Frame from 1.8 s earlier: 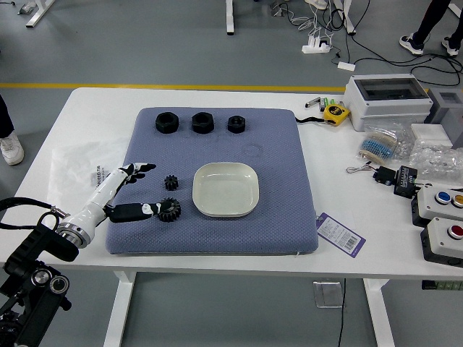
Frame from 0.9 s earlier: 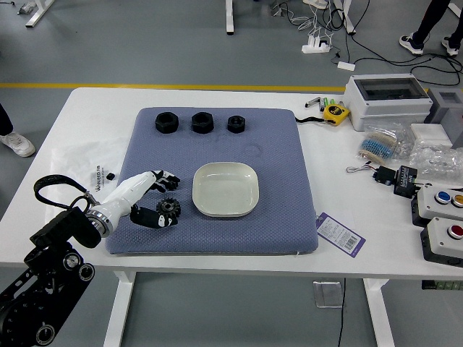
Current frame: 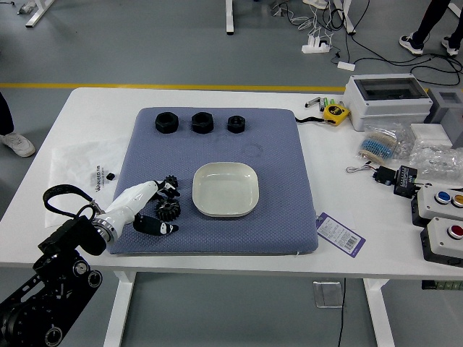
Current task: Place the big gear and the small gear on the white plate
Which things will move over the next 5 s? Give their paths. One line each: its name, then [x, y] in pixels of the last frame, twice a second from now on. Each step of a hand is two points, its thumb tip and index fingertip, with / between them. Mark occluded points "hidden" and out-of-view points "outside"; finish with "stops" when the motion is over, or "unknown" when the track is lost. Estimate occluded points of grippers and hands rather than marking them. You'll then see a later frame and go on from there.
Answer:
big black gear: [168, 209] [167, 210] [171, 202] [178, 193] [199, 181] [221, 177] [221, 180] [234, 188] [237, 189] stops
white and black robot hand: [179, 228]/[180, 194] [174, 219]/[177, 197] [176, 211]/[179, 189] [182, 201]/[185, 178] [203, 190]/[206, 165] [225, 185]/[229, 163] [225, 187]/[230, 167] [236, 195]/[236, 169] [231, 177]/[226, 144] [202, 184]/[202, 153] [179, 193]/[184, 167]

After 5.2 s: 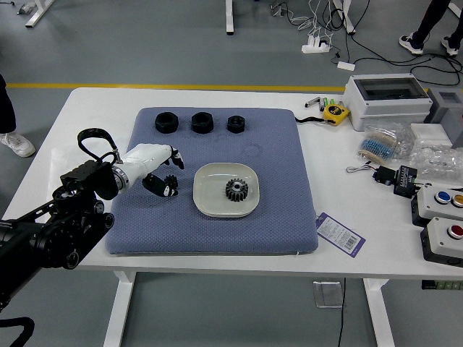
small black gear: [171, 182] [171, 182] [169, 181] [176, 173] [195, 165] [219, 171] [216, 188] [223, 197] stops
white and black robot hand: [177, 192]/[183, 168] [174, 189]/[180, 173] [171, 187]/[177, 176] [174, 178]/[181, 168] [192, 170]/[200, 159] [216, 176]/[225, 165] [214, 193]/[223, 179] [229, 204]/[229, 173] [231, 170]/[226, 134] [180, 121]/[173, 101] [143, 144]/[138, 121]

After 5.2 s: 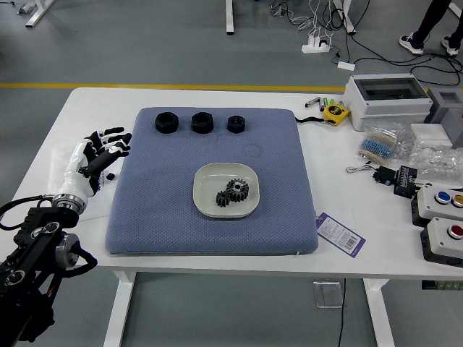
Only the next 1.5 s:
white and black robot hand: [129, 153]/[124, 129] [101, 154]/[111, 137] [97, 157]/[109, 137] [95, 160]/[107, 140]

